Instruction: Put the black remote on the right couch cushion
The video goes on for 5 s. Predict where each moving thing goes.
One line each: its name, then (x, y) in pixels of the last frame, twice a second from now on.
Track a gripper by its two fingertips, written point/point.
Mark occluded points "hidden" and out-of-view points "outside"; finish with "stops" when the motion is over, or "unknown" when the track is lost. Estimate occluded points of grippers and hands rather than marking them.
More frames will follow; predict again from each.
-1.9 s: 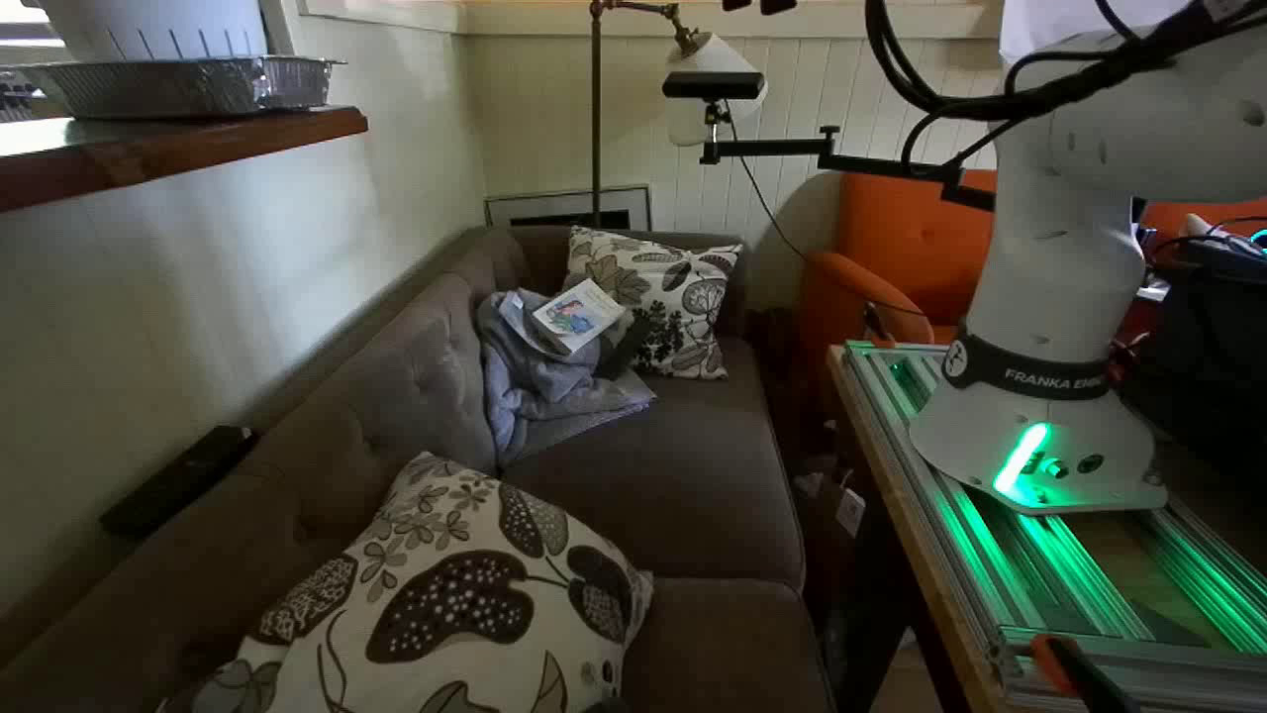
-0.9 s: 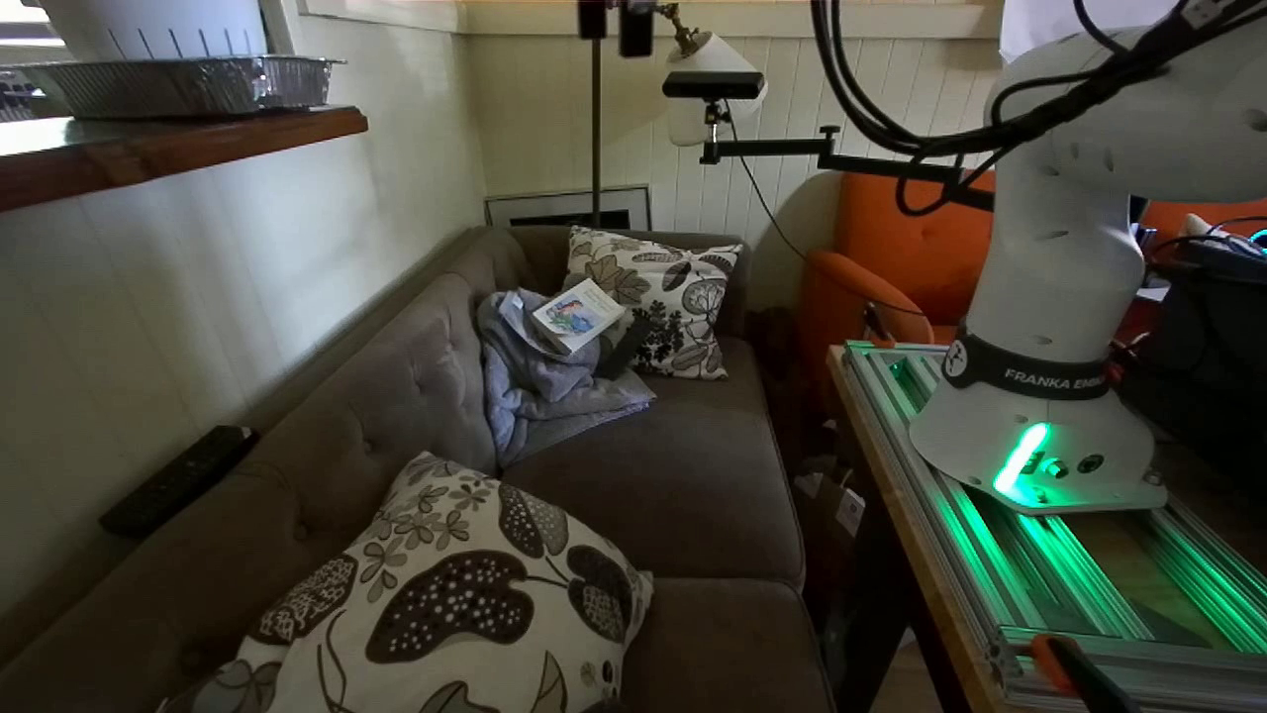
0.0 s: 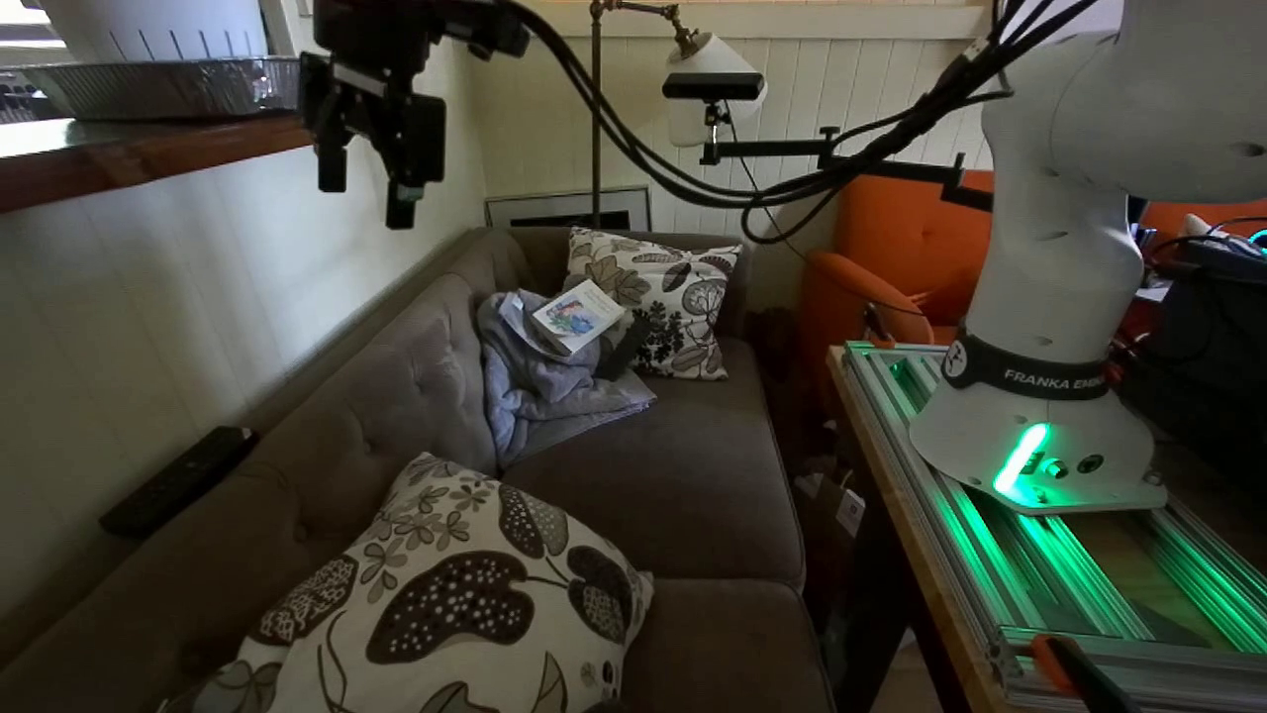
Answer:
gripper: (336, 188)/(397, 223) (316, 209)/(382, 243) (282, 227)/(349, 274) (246, 297)/(314, 348) (153, 335)/(229, 386) (176, 371)/(245, 417) (178, 377)/(247, 422) (188, 407)/(258, 446) (182, 417)/(254, 450) (184, 421)/(252, 454) (181, 428)/(247, 462)

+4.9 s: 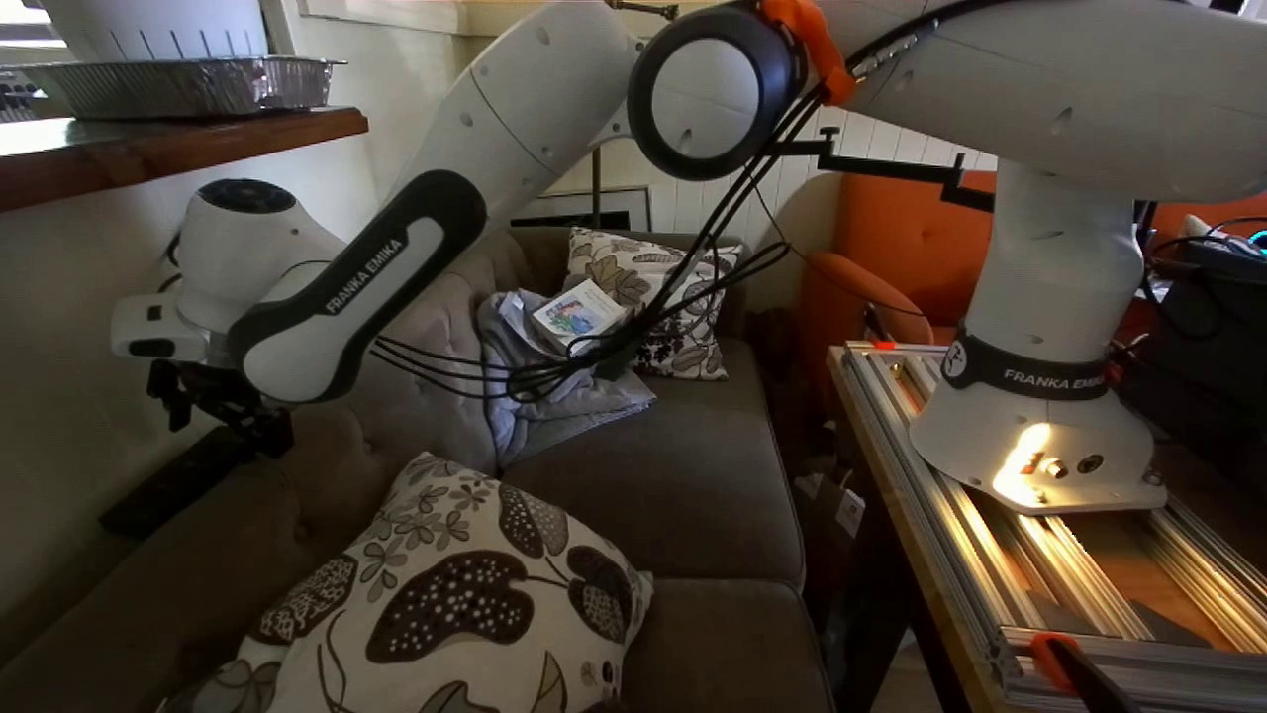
black remote: (180, 479) (180, 479) (180, 479) (180, 479) (180, 482) (181, 486) (176, 483) (167, 466) (245, 451) (348, 464) (424, 473)
gripper: (182, 427)/(249, 462) (177, 430)/(243, 465) (186, 443)/(238, 470) (187, 445)/(240, 471) (189, 452)/(240, 475) (198, 460)/(239, 477) (198, 460)/(239, 476) (189, 438)/(227, 459) (268, 414)/(291, 441) (354, 397)/(360, 429) (504, 431)/(500, 463)

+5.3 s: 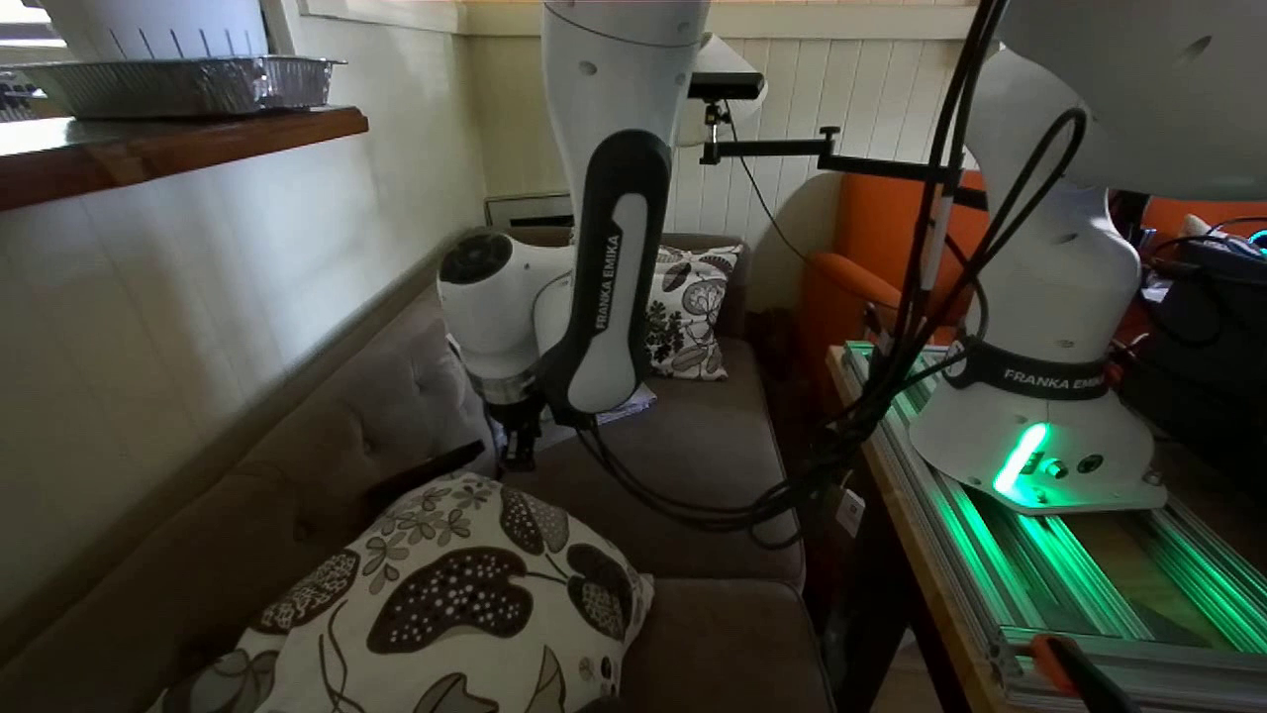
black remote: (424, 473) (424, 473) (424, 473) (424, 473) (424, 473) (424, 473) (424, 473) (424, 473) (427, 470) (460, 455) (524, 471)
gripper: (532, 435)/(527, 467) (503, 414)/(493, 462) (432, 363)/(430, 413) (411, 402)/(418, 445) (433, 415)/(442, 444) (431, 423)/(437, 442) (433, 446)/(436, 462) (434, 460)/(436, 475) (435, 472)/(437, 481) (462, 451)/(459, 467) (534, 439)/(524, 461)

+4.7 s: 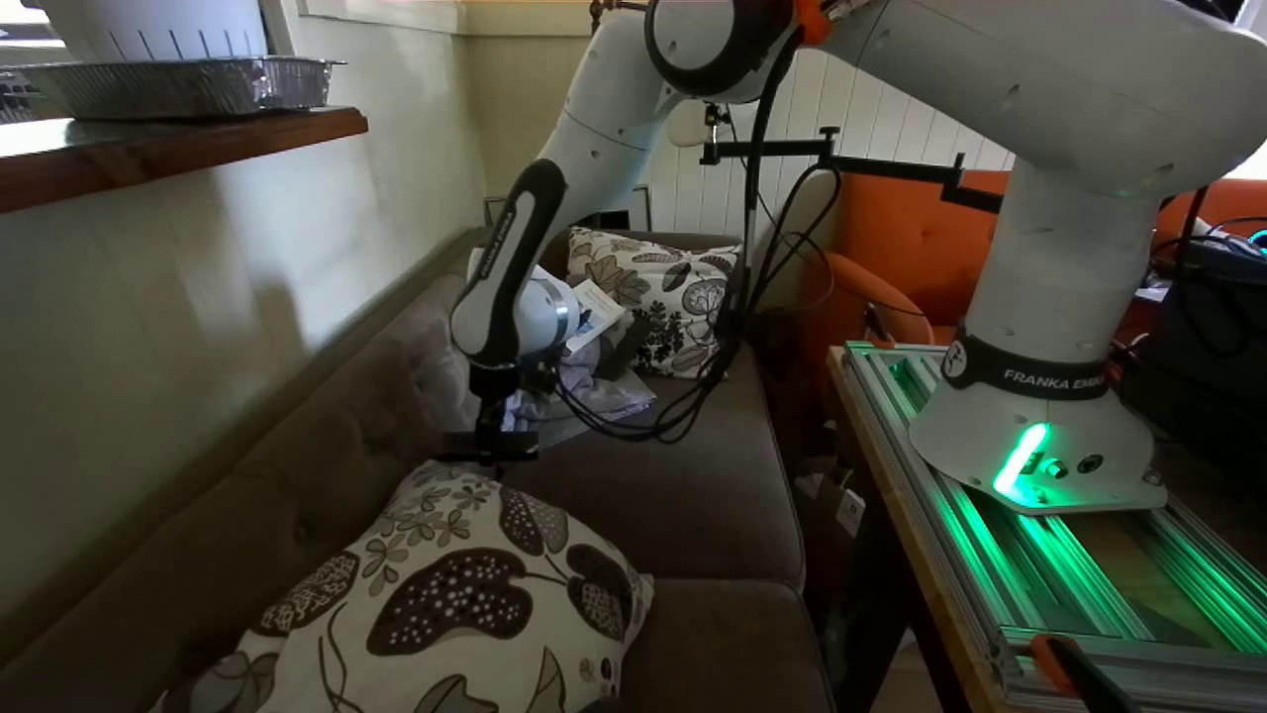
black remote: (487, 448) (556, 492) hidden hidden hidden hidden hidden hidden hidden hidden hidden
gripper: (493, 443)/(487, 463) (549, 437)/(538, 460) (549, 434)/(539, 457) (558, 439)/(540, 473) (560, 474)/(538, 511) (551, 487)/(528, 526) (549, 499)/(525, 537) (556, 509)/(531, 548) (551, 522)/(530, 556) (551, 525)/(535, 551) (554, 509)/(539, 534)

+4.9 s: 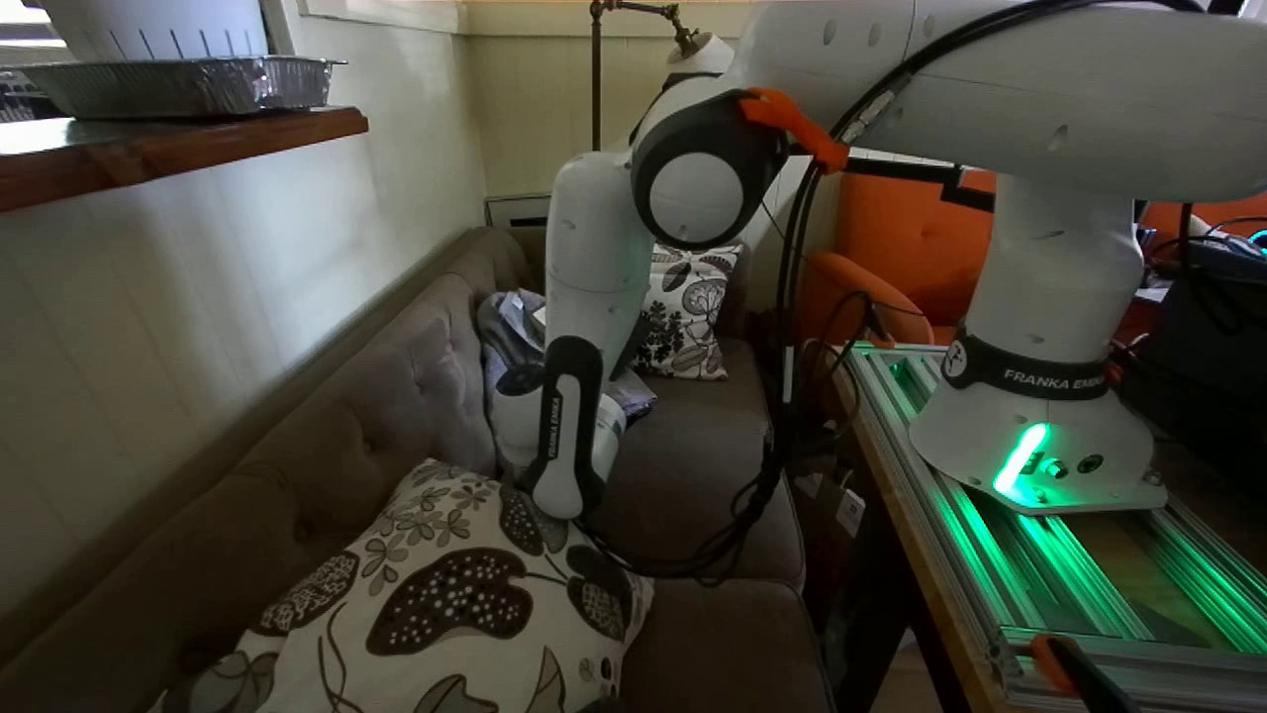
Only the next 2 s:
black remote: hidden (590, 456) (598, 429) (607, 401) (616, 372)
gripper: (552, 516)/(537, 541) (580, 441)/(567, 464) (592, 429)/(580, 452) (602, 409)/(586, 429) (625, 367)/(604, 379)

